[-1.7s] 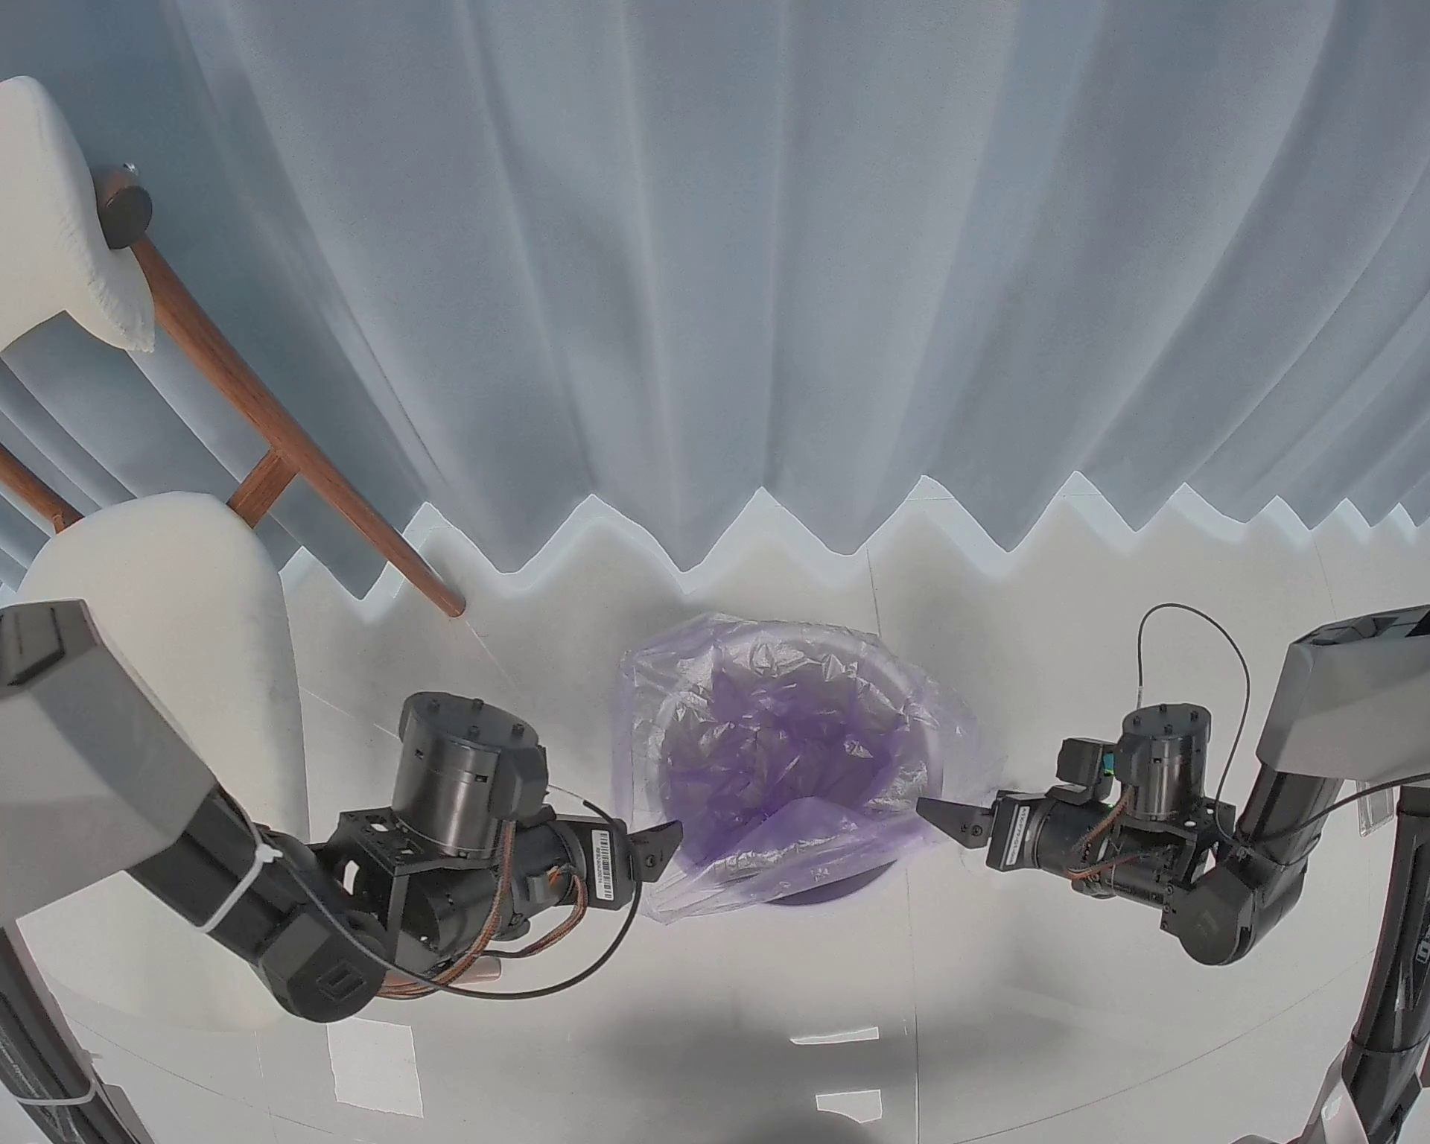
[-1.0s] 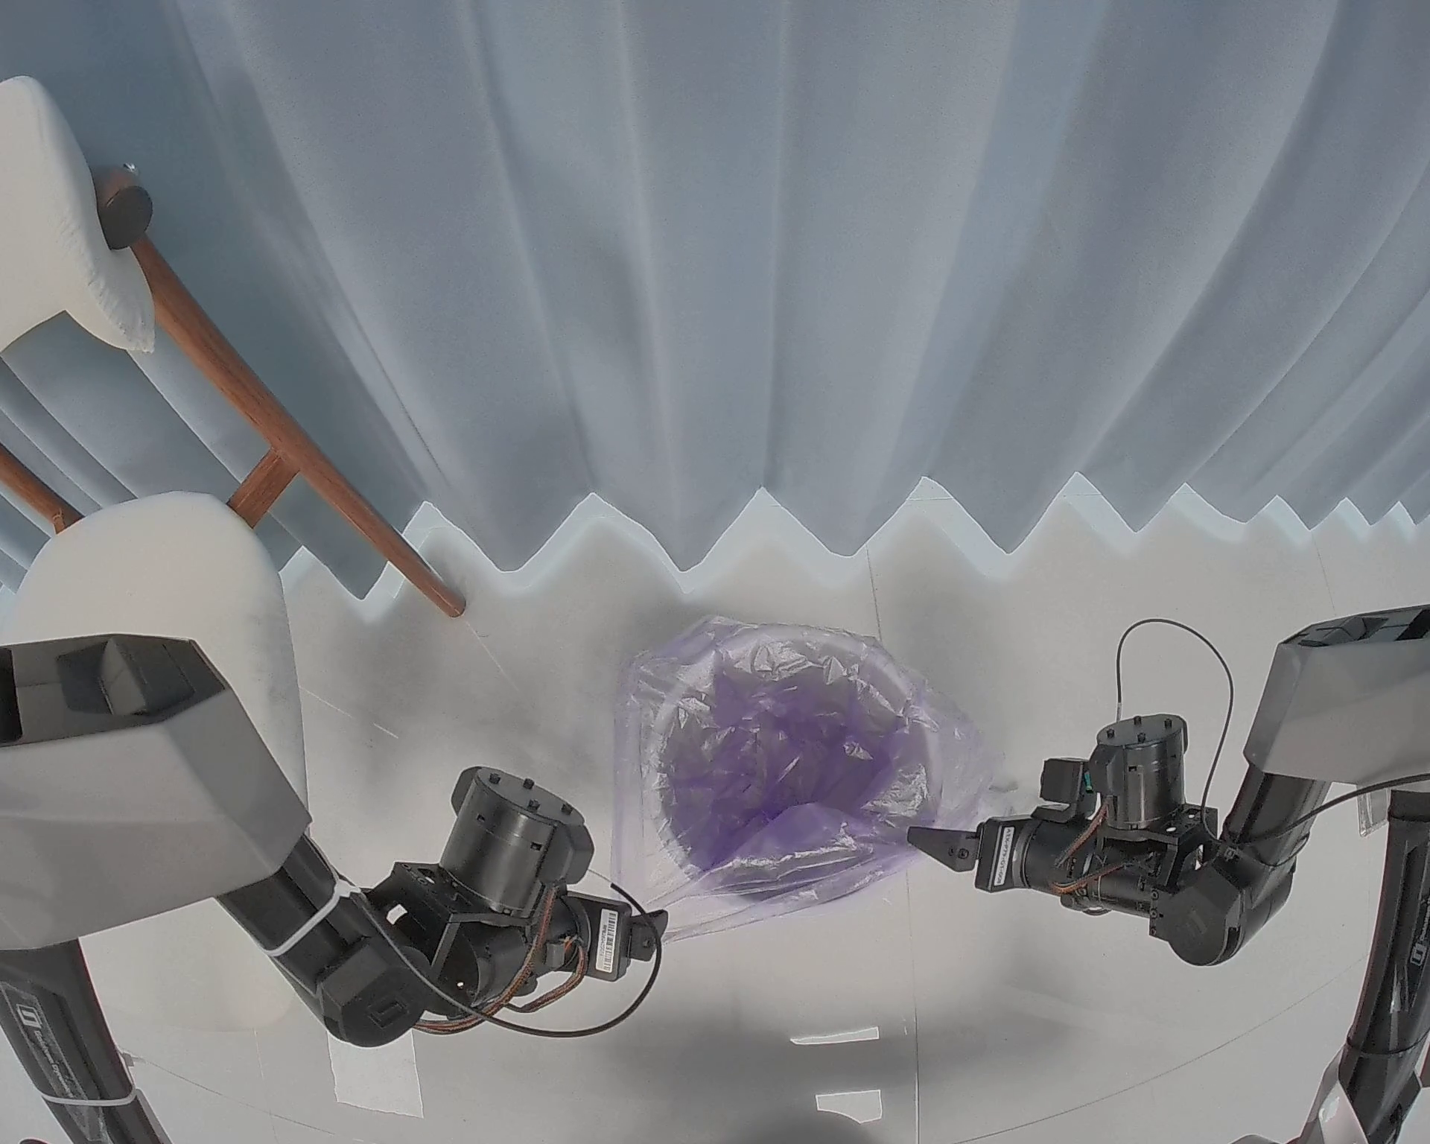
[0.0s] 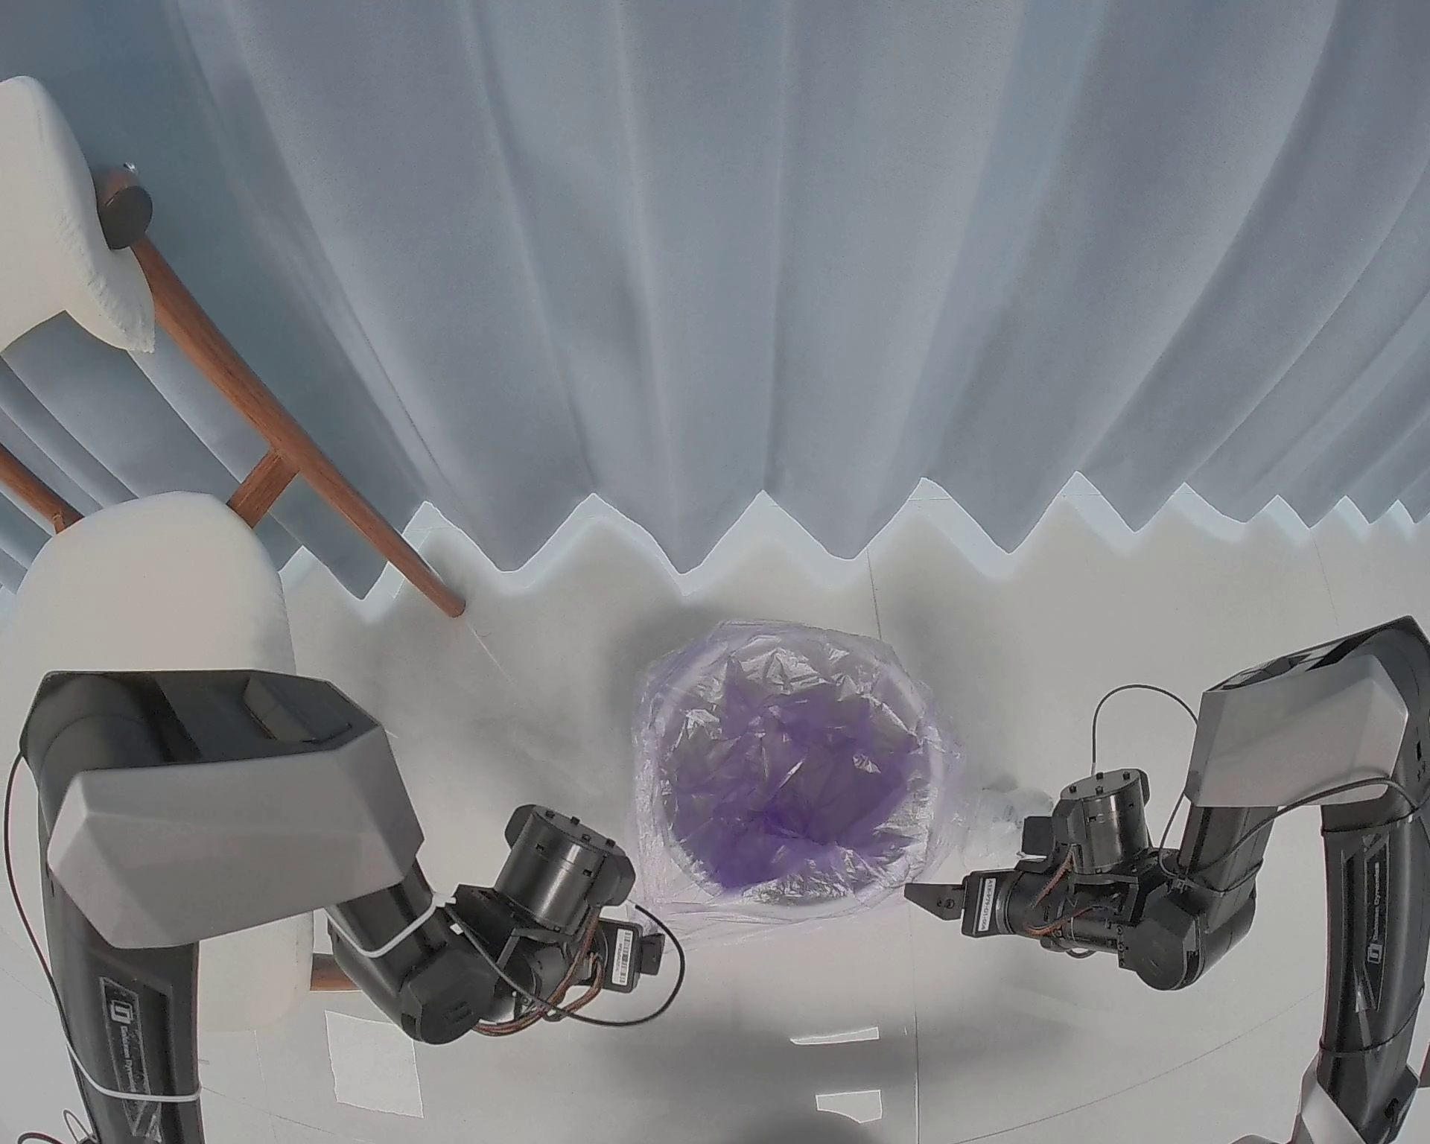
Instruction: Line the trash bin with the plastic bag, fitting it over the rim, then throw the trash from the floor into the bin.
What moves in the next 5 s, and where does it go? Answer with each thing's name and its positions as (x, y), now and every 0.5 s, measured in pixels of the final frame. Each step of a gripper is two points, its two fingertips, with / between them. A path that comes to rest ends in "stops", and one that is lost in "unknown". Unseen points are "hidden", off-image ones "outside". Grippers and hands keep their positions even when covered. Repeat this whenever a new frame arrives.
purple plastic bag: (798, 778) (798, 769) (795, 767) (793, 771) (791, 771) (791, 771) (788, 771) (785, 772) (783, 773) (782, 773) (750, 737)
round trash bin: (798, 769) (796, 765) (796, 764) (796, 764) (796, 764) (796, 764) (794, 767) (793, 770) (793, 771) (793, 771) (760, 733)
crumpled white paper: (1010, 824) (1010, 824) (1010, 824) (1010, 824) (1010, 824) (1010, 824) (1010, 824) (1010, 824) (1010, 824) (1010, 824) (986, 800)
robot's left gripper: (544, 917)/(655, 937) (517, 877)/(627, 882) (504, 879)/(621, 887) (489, 824)/(615, 826) (536, 732)/(656, 720) (518, 745)/(631, 736) (505, 768)/(613, 758) (513, 778)/(614, 769) (484, 789)/(596, 784) (454, 849)/(591, 868) (407, 863)/(537, 885)
robot's right gripper: (913, 894)/(993, 887) (923, 869)/(1003, 871) (941, 875)/(1021, 877) (967, 871)/(1044, 867) (975, 871)/(1052, 867) (976, 880)/(1054, 875) (976, 882)/(1054, 877) (980, 888)/(1059, 883) (990, 883)/(1067, 881) (980, 886)/(1055, 878) (956, 889)/(1033, 874)

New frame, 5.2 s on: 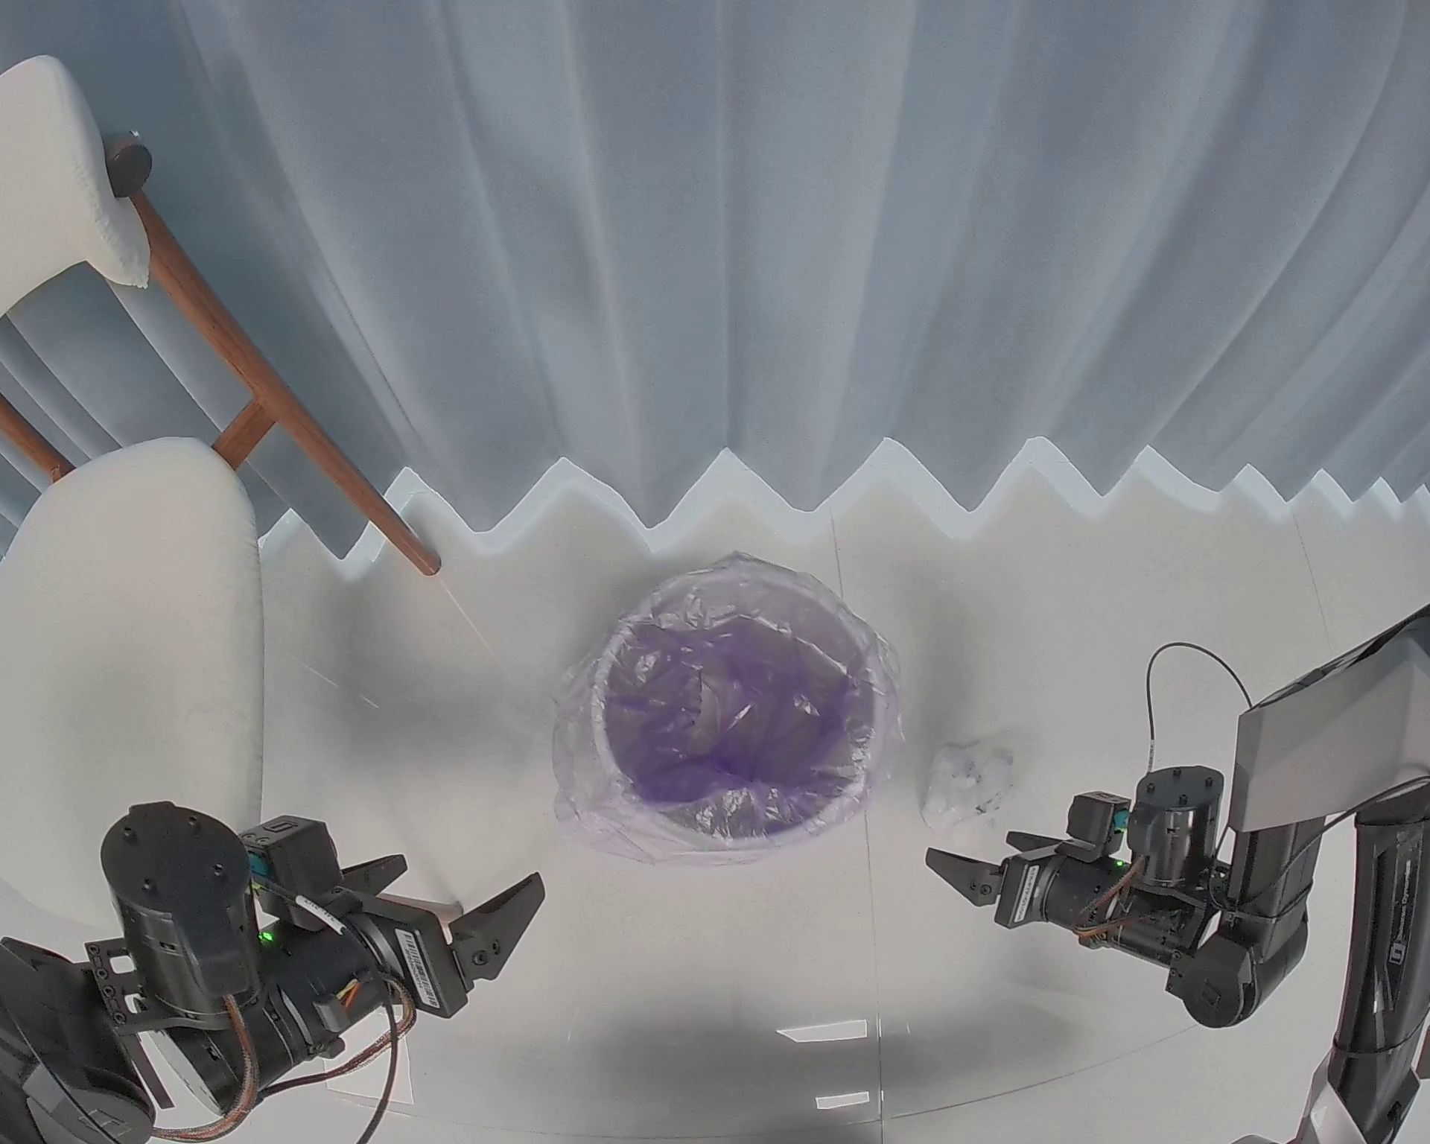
purple plastic bag: (728, 713) (715, 674) (711, 666) (711, 666) (712, 665) (711, 668) (713, 722) (713, 769) (713, 773) (739, 795) (814, 835)
round trash bin: (737, 708) (722, 669) (719, 661) (719, 661) (719, 661) (719, 665) (721, 717) (722, 765) (723, 769) (746, 789) (822, 825)
crumpled white paper: (970, 784) (957, 754) hidden hidden hidden (954, 751) (957, 792) (961, 827) hidden hidden (961, 831)
robot's left gripper: (405, 862)/(534, 884) (448, 849)/(562, 826) (450, 854)/(561, 829) (433, 852)/(540, 824) (401, 828)/(500, 796) (338, 837)/(428, 833) (343, 834)/(437, 849) (341, 845)/(438, 867) (330, 842)/(426, 860) (319, 833)/(416, 851) (374, 848)/(454, 868)
robot's right gripper: (934, 860)/(1012, 845) (875, 786)/(953, 770) (844, 735)/(921, 724) (833, 740)/(908, 733) (845, 732)/(923, 725) (964, 782)/(1047, 774) (948, 717)/(1033, 714) (844, 765)/(939, 755) (799, 812)/(896, 796) (838, 786)/(852, 785) (921, 739)/(931, 736)

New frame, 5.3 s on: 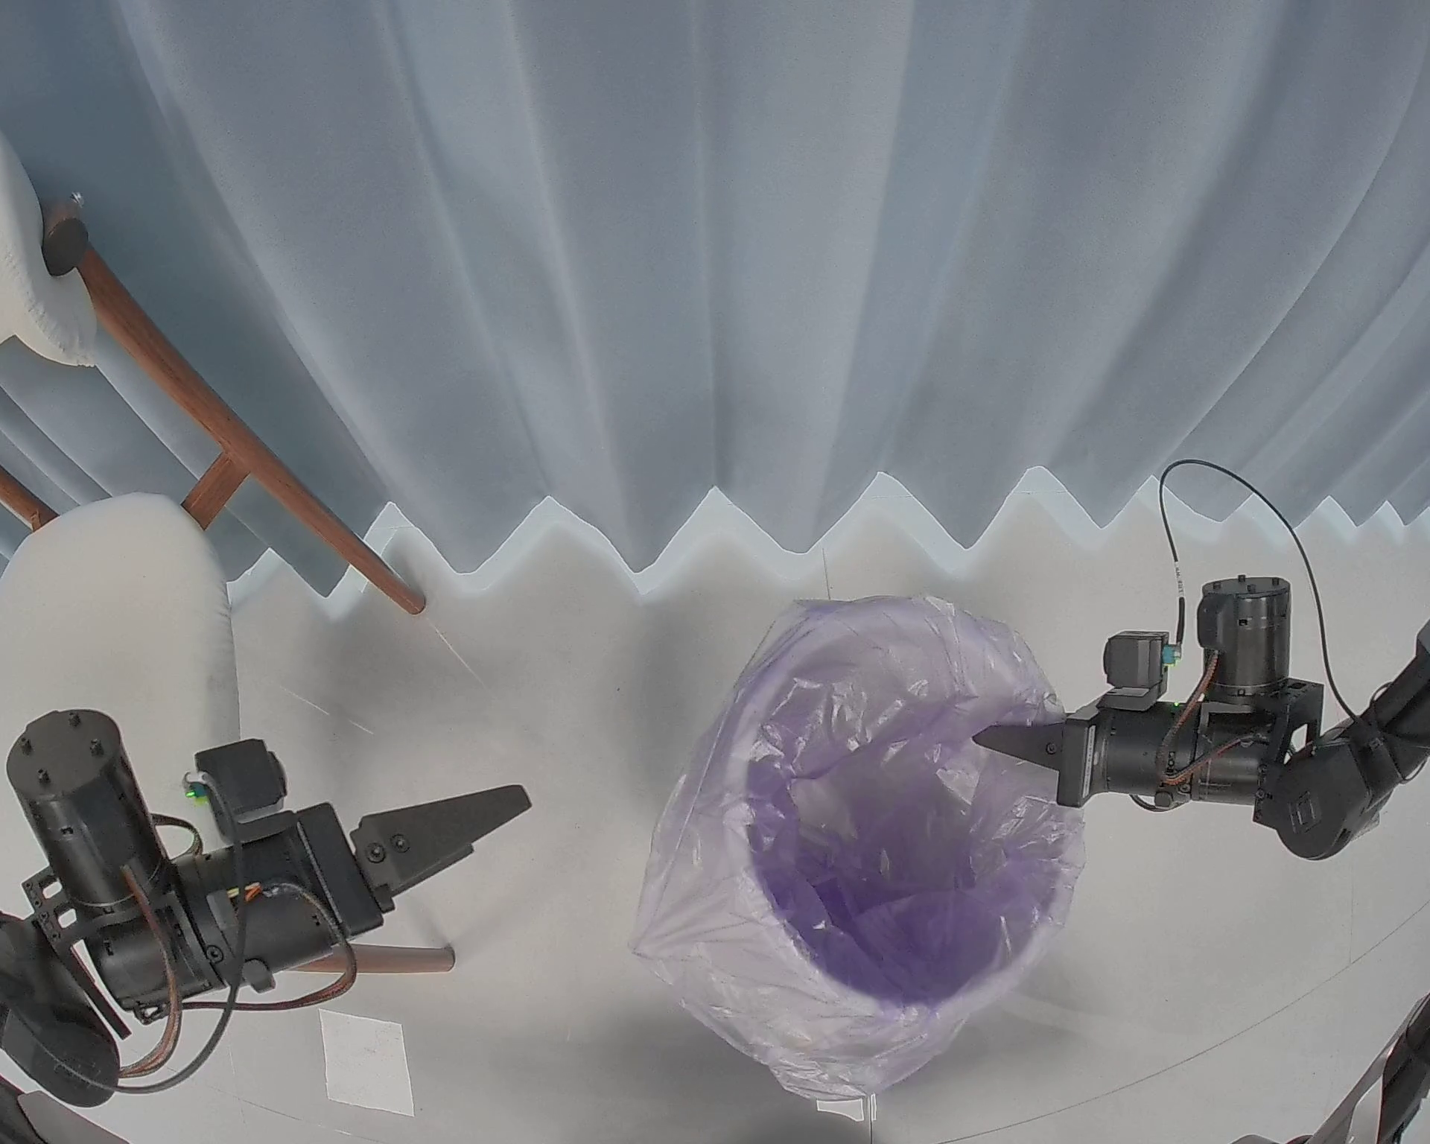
purple plastic bag: (869, 847) (887, 887) (885, 895) (885, 902) (883, 904) (881, 907) (879, 910) (879, 911) (883, 900) (887, 877) (865, 894)
round trash bin: (885, 831) (903, 867) (898, 876) (896, 884) (892, 890) (886, 897) (889, 900) (891, 899) (893, 887) (893, 862) (870, 880)
robot's left gripper: (465, 841)/(518, 802) (582, 832)/(618, 749) (668, 762)/(686, 671) (711, 793)/(730, 697) (731, 760)/(736, 734) (716, 752)/(717, 747) (687, 756)/(689, 752) (696, 794)/(699, 786) (627, 816)/(651, 731) (541, 806)/(618, 795) (607, 836)/(736, 839)
robot's right gripper: (978, 738)/(986, 734) (988, 752)/(995, 747) (983, 752)/(990, 746) (981, 770)/(988, 764) (977, 773)/(984, 767) (975, 765)/(982, 758) (978, 773)/(984, 766) (983, 748)/(989, 741) (990, 742)/(997, 735) (997, 733)/(1008, 728) (975, 742)/(987, 736)

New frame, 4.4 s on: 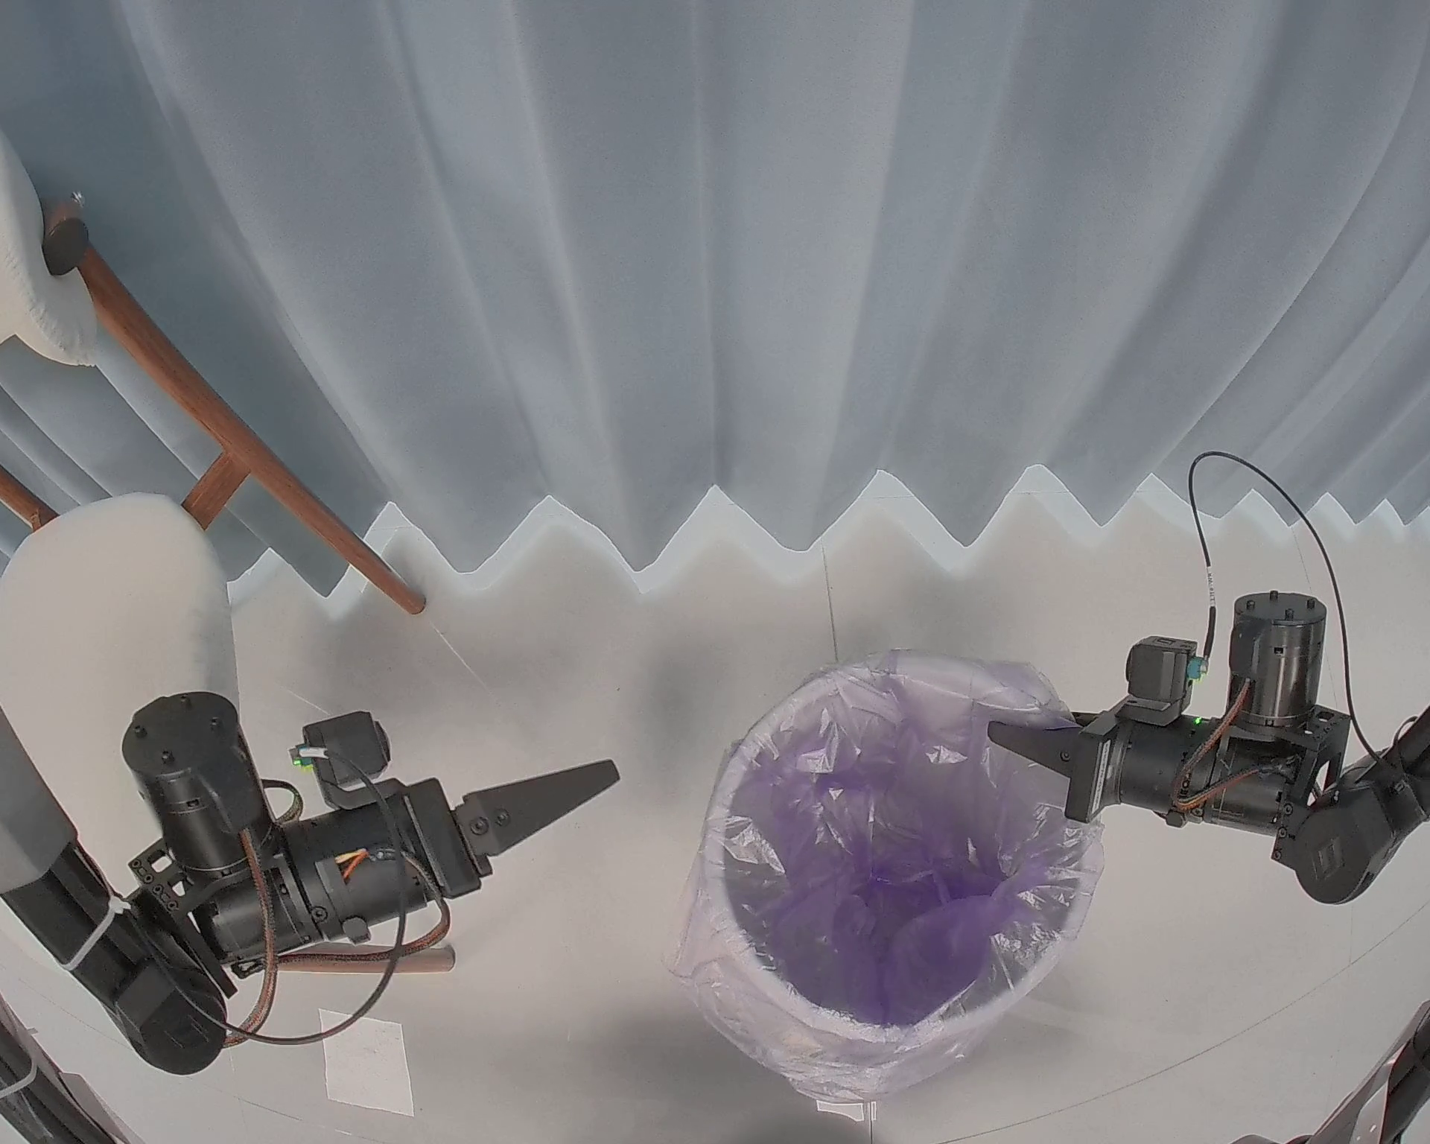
purple plastic bag: (891, 874) (869, 891) (849, 905) (849, 905) (814, 903) (764, 848) (734, 739) (731, 686) (730, 678) (730, 674) (745, 679)
round trash bin: (898, 858) (875, 877) (854, 892) (854, 894) (818, 892) (766, 834) (734, 724) (731, 673) (730, 667) (728, 662) (736, 675)
robot's left gripper: (551, 796)/(608, 774) (574, 840)/(695, 837) (653, 822)/(784, 842) (704, 833)/(720, 835) (673, 849)/(690, 852) (581, 822)/(596, 821) (568, 763)/(583, 757) (576, 711)/(590, 703) (576, 714)/(590, 706) (574, 707)/(587, 699) (567, 723)/(581, 715)
robot's right gripper: (996, 733)/(1006, 727) (983, 742)/(994, 736) (945, 772)/(957, 765) (941, 768)/(952, 760) (927, 804)/(1010, 755) (972, 787)/(1042, 776) (896, 854)/(966, 848) (859, 846)/(929, 855) (866, 840)/(871, 841) (869, 844)/(873, 845) (891, 802)/(915, 808)

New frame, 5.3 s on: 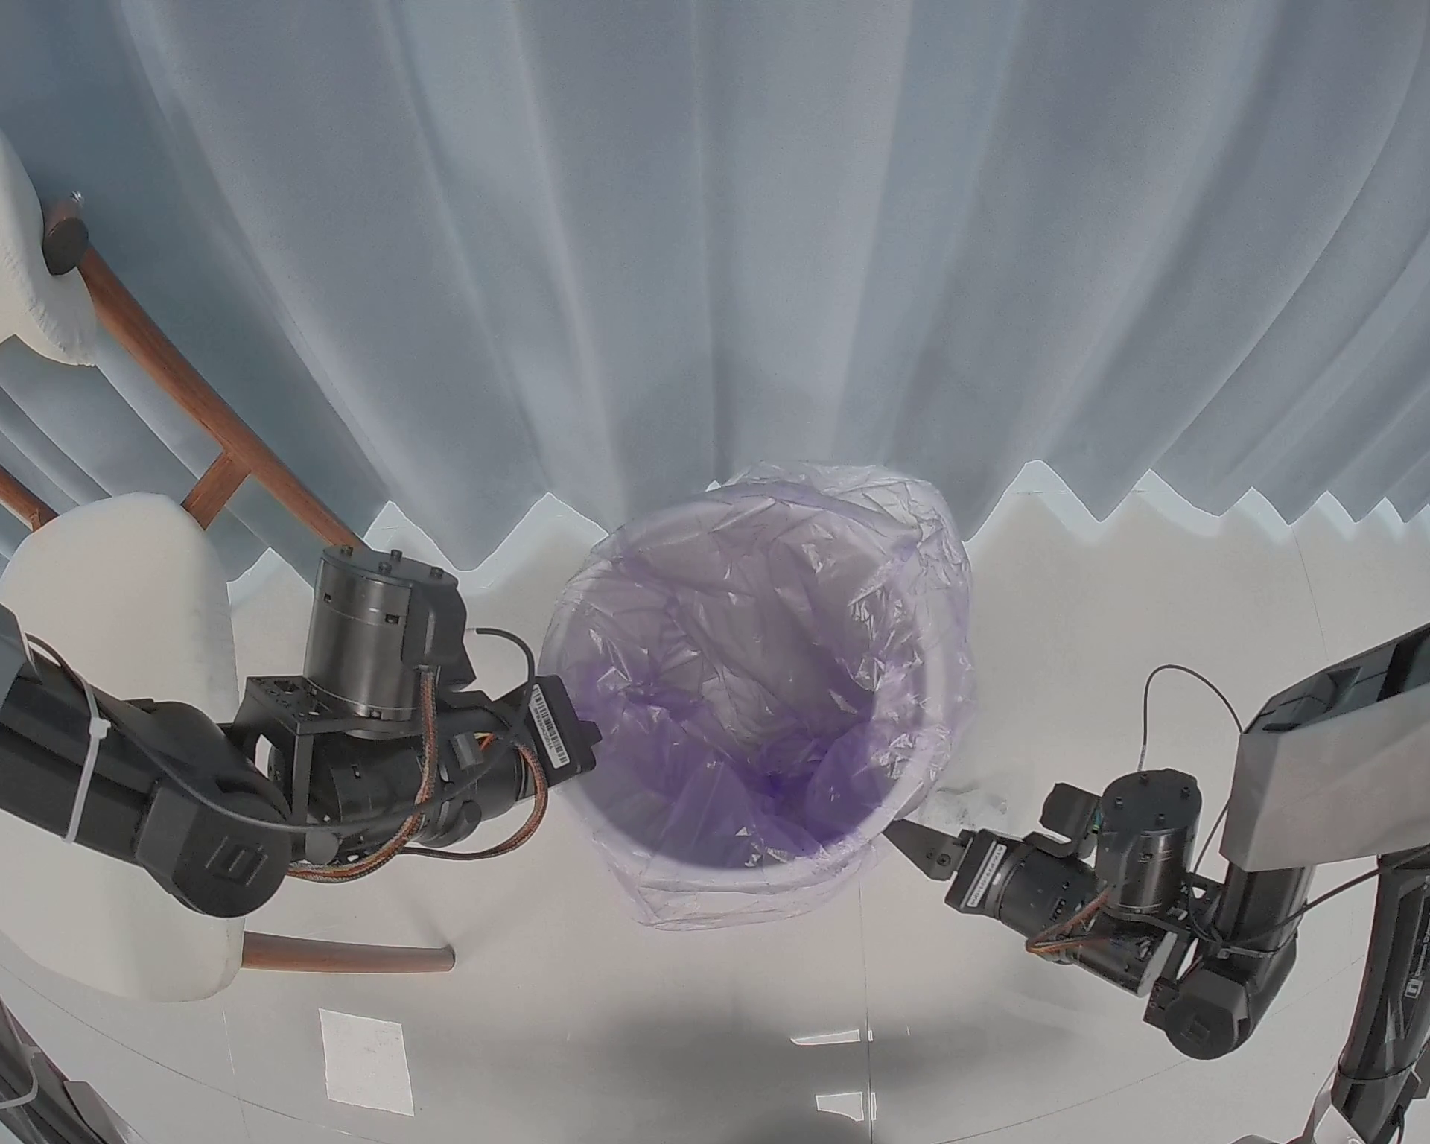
purple plastic bag: (760, 693) (760, 760) (763, 786) (770, 803) (770, 806) (769, 805) (769, 804) (767, 770) (747, 699) (740, 682) (737, 679)
round trash bin: (746, 693) (748, 757) (752, 787) (751, 813) (752, 812) (753, 806) (753, 804) (753, 769) (737, 690) (731, 670) (728, 666)
crumpled white paper: (961, 831) (961, 831) (961, 831) (961, 831) (961, 831) (961, 831) (961, 831) (959, 803) (941, 747) (952, 716) (971, 692)
robot's left gripper: (581, 742)/(596, 734) (593, 780)/(608, 775) (618, 809)/(632, 806) (624, 823)/(637, 820) (588, 785)/(687, 757) (537, 674)/(641, 608) (477, 742)/(480, 600) (457, 799)/(432, 707) (434, 840)/(410, 772) (414, 847)/(403, 801) (391, 821)/(383, 773)
robot's right gripper: (888, 827)/(965, 844) (983, 835)/(1043, 835) (1017, 795)/(1073, 800) (1015, 791)/(1075, 799) (1005, 788)/(1066, 796) (1014, 773)/(1076, 785) (1000, 744)/(1075, 750) (993, 730)/(1070, 736) (965, 702)/(1041, 705) (935, 706)/(1008, 704) (961, 711)/(968, 711)

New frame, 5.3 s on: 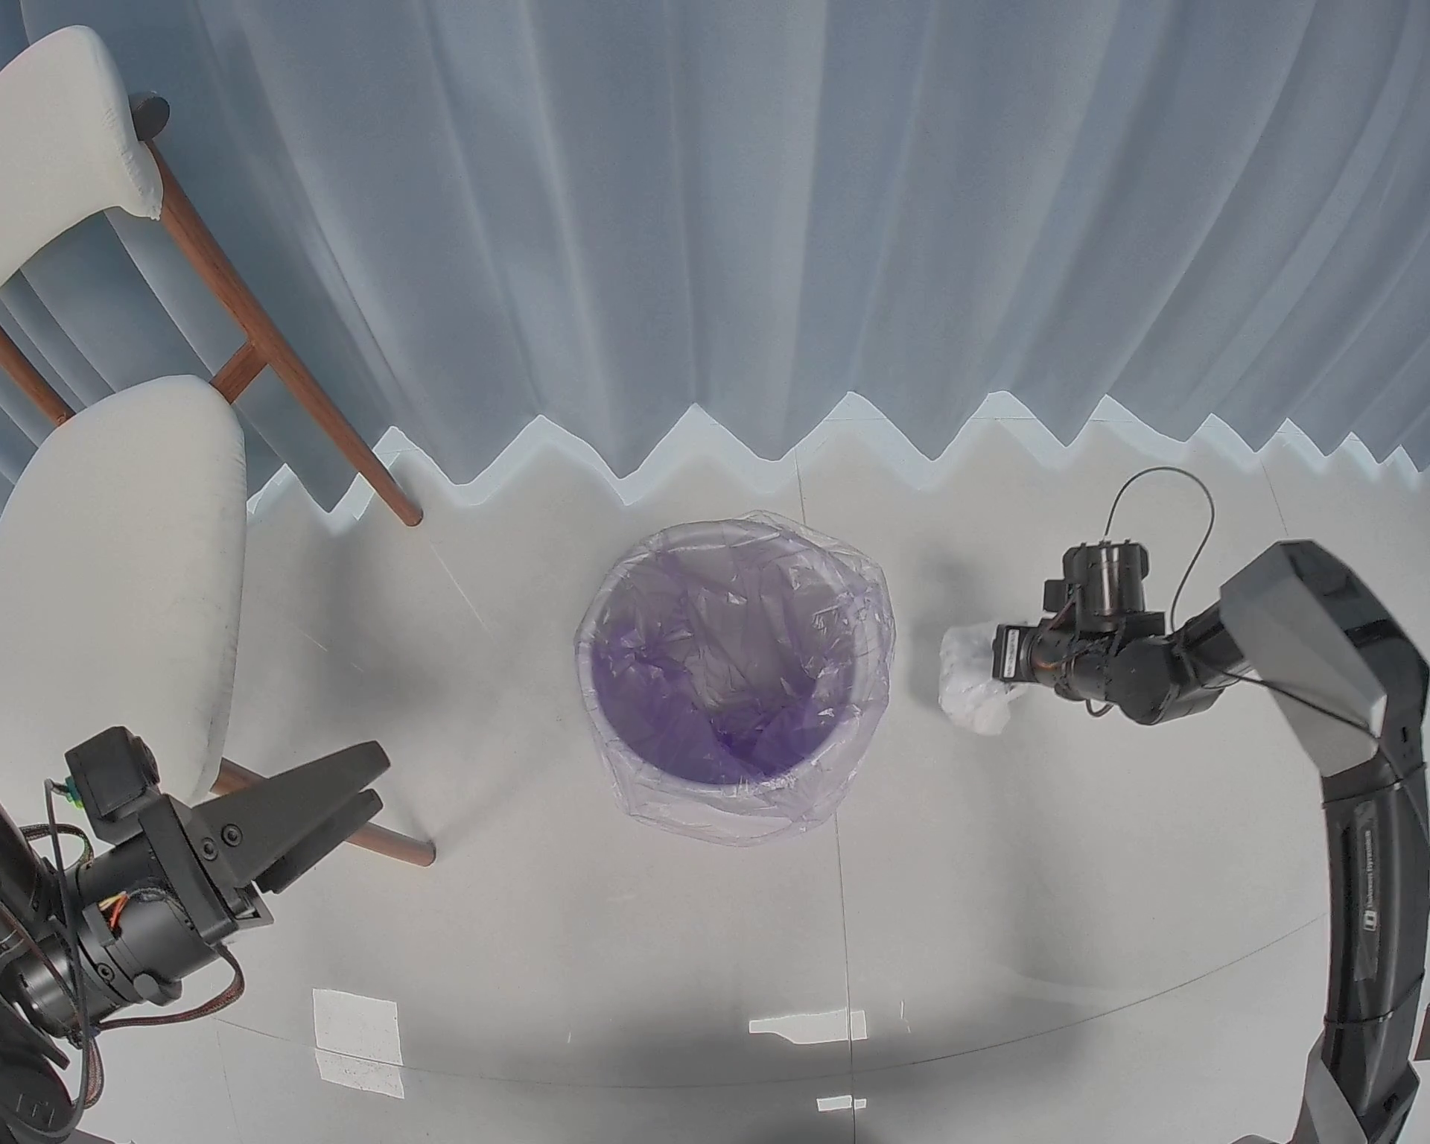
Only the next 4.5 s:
crumpled white paper: (983, 677) (959, 545) (863, 554) (756, 574) (719, 630) (711, 667) (715, 683) (725, 699) stops
robot's left gripper: (372, 796)/(373, 759) (243, 694)/(264, 683) (109, 827)/(177, 862) (132, 971)/(246, 1059) (116, 963)/(243, 1067) (58, 957)/(163, 999) (74, 962)/(178, 1021) stops
robot's right gripper: (999, 644)/(1006, 644) (1012, 475)/(1020, 474) (881, 538)/(891, 532) (762, 543)/(772, 537) (735, 617)/(744, 611) (728, 646)/(736, 641) (722, 660)/(744, 648) (688, 600)/(784, 560) (951, 488)/(1047, 465) (1260, 610)/(1329, 583)

